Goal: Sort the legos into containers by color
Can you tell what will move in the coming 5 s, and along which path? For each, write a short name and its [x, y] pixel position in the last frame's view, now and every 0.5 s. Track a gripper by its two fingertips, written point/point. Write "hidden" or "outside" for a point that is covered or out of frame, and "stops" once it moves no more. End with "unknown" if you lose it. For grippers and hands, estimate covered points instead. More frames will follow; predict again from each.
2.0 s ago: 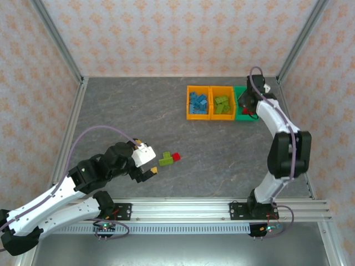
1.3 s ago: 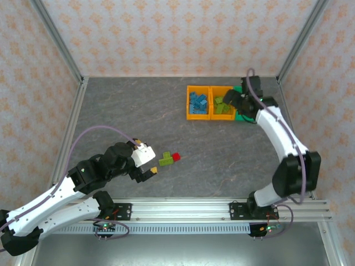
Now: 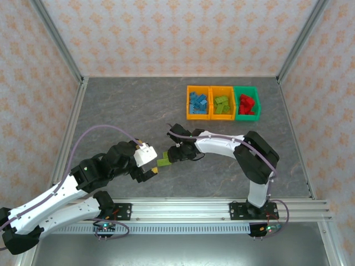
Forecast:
robot's left gripper: [144, 146]/[156, 167] [144, 146]/[156, 167] [144, 146]/[155, 167] [144, 146]/[155, 167] [144, 146]/[155, 167] [143, 146]/[156, 165] [144, 144]/[165, 149] [157, 151]/[170, 149] [166, 151]/[170, 150] [214, 106]/[219, 106] [216, 101]/[225, 103]
robot's right gripper: [173, 158]/[183, 156] [171, 156]/[182, 154] [179, 150]/[184, 149] [211, 125]/[215, 126] [243, 93]/[251, 99] [224, 107]/[236, 113] [186, 155]/[203, 153] [191, 157]/[209, 155] [194, 155]/[212, 154] [222, 140]/[240, 146] [225, 142]/[243, 149]

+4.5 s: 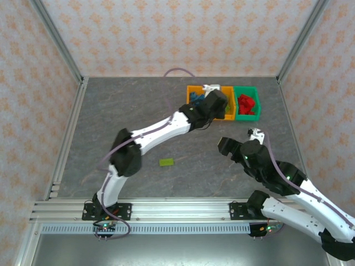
long green lego brick: [166, 162] [166, 162] [166, 162] [166, 162] hidden hidden hidden hidden hidden [219, 96] [219, 96]
robot's left gripper: [215, 105]/[220, 105] [216, 101]/[225, 102] [205, 96]/[216, 97] [150, 123]/[164, 129] [123, 142]/[141, 159] [121, 143]/[139, 161] [131, 147]/[145, 167] [136, 148]/[149, 168] [131, 145]/[148, 162] [118, 134]/[140, 139] [106, 130]/[127, 131]
robot's right gripper: [223, 140]/[240, 146] [225, 142]/[243, 149] [223, 143]/[242, 149] [185, 151]/[205, 152] [160, 163]/[180, 160] [160, 164]/[173, 162] [170, 153]/[180, 153] [212, 109]/[221, 113] [214, 90]/[227, 97] [230, 101]/[249, 109] [244, 134]/[264, 140]

